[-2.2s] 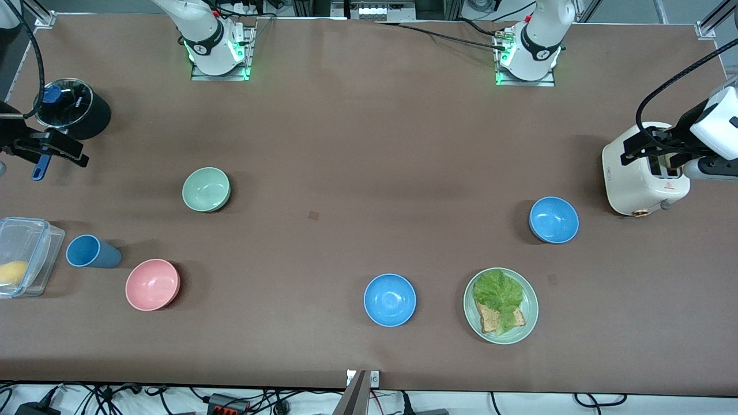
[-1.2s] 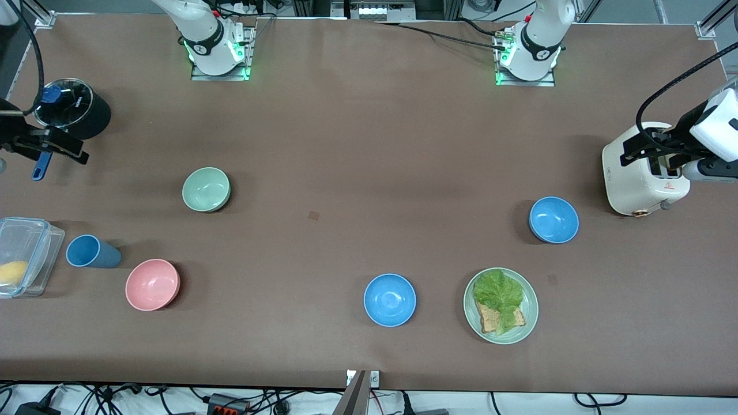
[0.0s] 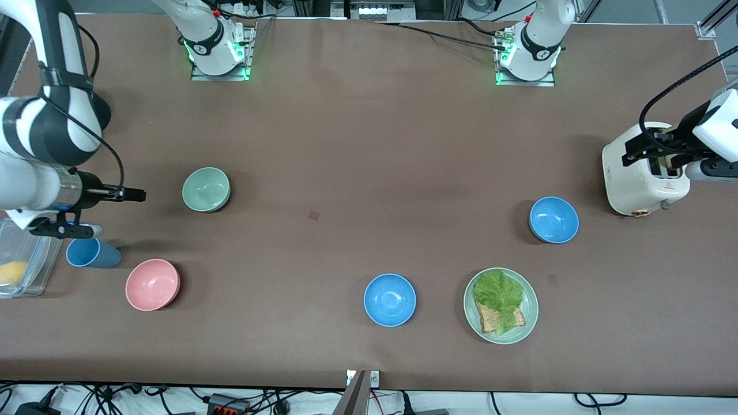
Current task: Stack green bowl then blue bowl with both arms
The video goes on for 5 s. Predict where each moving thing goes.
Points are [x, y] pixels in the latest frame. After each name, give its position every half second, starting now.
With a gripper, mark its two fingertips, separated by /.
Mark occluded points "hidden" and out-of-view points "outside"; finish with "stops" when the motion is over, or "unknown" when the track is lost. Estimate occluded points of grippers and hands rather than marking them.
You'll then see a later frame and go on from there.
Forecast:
green bowl: [206, 189] [206, 189] [206, 189] [207, 189] [212, 190] [242, 191] [310, 185] [352, 183] [368, 183] stops
robot's left gripper: [625, 162]/[670, 165] [625, 162]/[670, 165] [626, 162]/[670, 165] [626, 162]/[670, 165] [626, 162]/[670, 165] [626, 163]/[670, 165] [624, 164]/[668, 166] [618, 179]/[658, 179] [604, 186]/[641, 186] [576, 203]/[609, 205] [573, 213]/[601, 217]
robot's right gripper: [107, 193]/[142, 196] [141, 195]/[173, 197] [161, 192]/[190, 194] [175, 188]/[189, 188] [185, 187]/[187, 187] [214, 191]/[216, 191] [283, 187]/[285, 186] [336, 181]/[337, 181] [345, 179]/[347, 179] [338, 181]/[359, 182] [281, 201]/[318, 205]

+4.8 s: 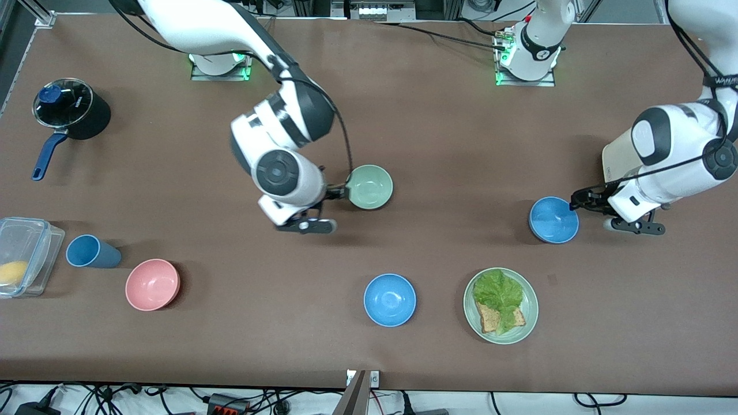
blue bowl: [553, 220] [553, 220] [553, 220] [553, 220] [553, 220] [553, 219] [550, 217] [546, 216] [527, 214] [446, 204] [385, 197]
robot's left gripper: [572, 208]/[603, 212] [570, 216]/[593, 219] [568, 219]/[586, 221] [571, 220]/[581, 222] [572, 220]/[579, 221] [571, 220]/[575, 221] [571, 221]/[573, 222] [581, 219]/[582, 219] [548, 218]/[550, 219] [467, 201]/[468, 201] [404, 189]/[405, 188]
robot's right gripper: [304, 193]/[338, 195] [235, 213]/[273, 220] [155, 221]/[194, 231] [57, 211]/[101, 217] [23, 188]/[71, 192] [40, 178]/[86, 181] [46, 168]/[90, 171] [46, 168]/[91, 171] [54, 173]/[97, 175] stops

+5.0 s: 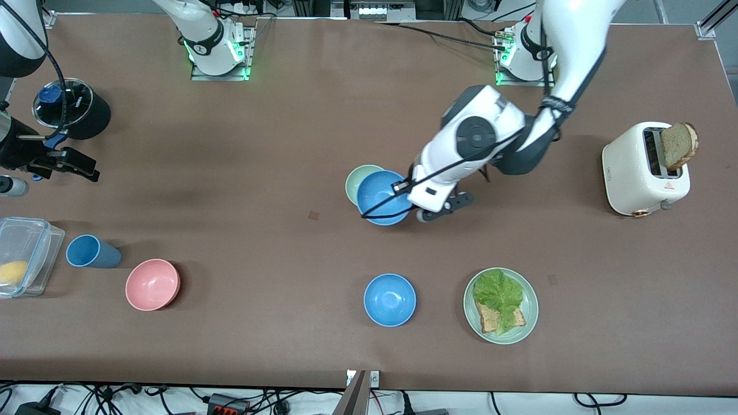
blue bowl: [385, 197] [374, 195] [367, 190] [366, 187] stops
robot's left gripper: [405, 189]/[407, 188] [394, 185]/[395, 185] [386, 180]/[387, 179] [386, 174]/[387, 173] [383, 173]/[384, 172] [384, 172]/[385, 171] [386, 173]/[387, 172] [387, 173]/[388, 172] [386, 176]/[392, 171] [384, 179]/[394, 171] [404, 186]/[416, 177]

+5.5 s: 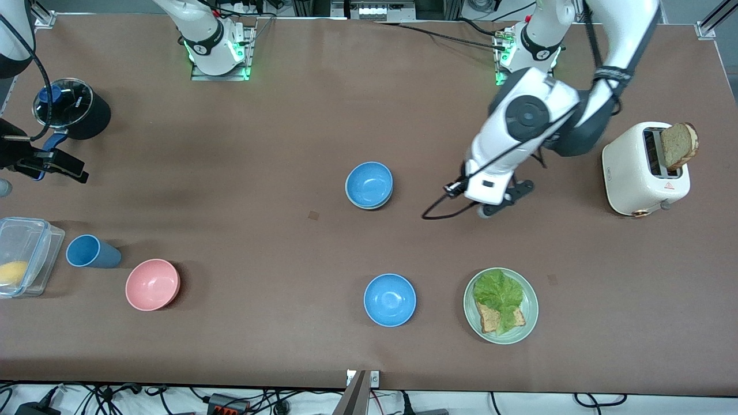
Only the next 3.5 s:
robot's left gripper: [453, 195]/[467, 186] [490, 197]/[507, 190] [523, 198]/[540, 193] [590, 194]/[609, 192] [616, 183]/[658, 183] [619, 176]/[664, 176] [612, 167]/[657, 168] [607, 169]/[652, 172]
robot's right gripper: [41, 175]/[84, 179] [38, 175]/[81, 179] [34, 175]/[79, 178] [33, 168]/[79, 172] [39, 169]/[85, 171] [35, 168]/[81, 171] [39, 163]/[85, 166] [49, 158]/[93, 160]

